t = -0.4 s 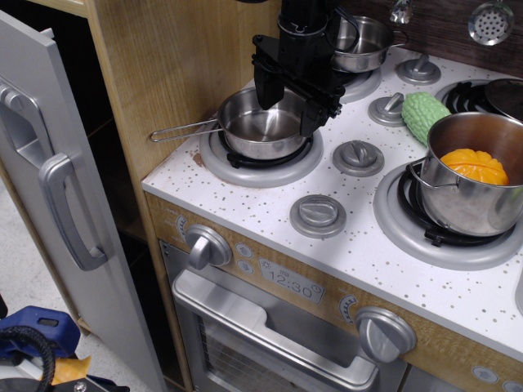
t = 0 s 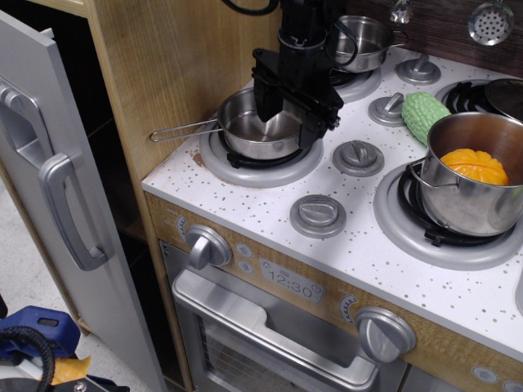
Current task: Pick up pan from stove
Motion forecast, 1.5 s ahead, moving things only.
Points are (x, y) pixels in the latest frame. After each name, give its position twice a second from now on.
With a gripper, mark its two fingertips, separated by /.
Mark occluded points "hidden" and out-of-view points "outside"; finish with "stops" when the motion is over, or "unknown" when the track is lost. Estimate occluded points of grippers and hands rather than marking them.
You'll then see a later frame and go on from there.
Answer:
small steel pan with wire handle: (261, 123) (260, 123) (255, 122) (249, 110)
black robot gripper: (265, 121)/(304, 149) (266, 135)/(300, 160) (273, 143)/(288, 158) (276, 137)/(287, 149)

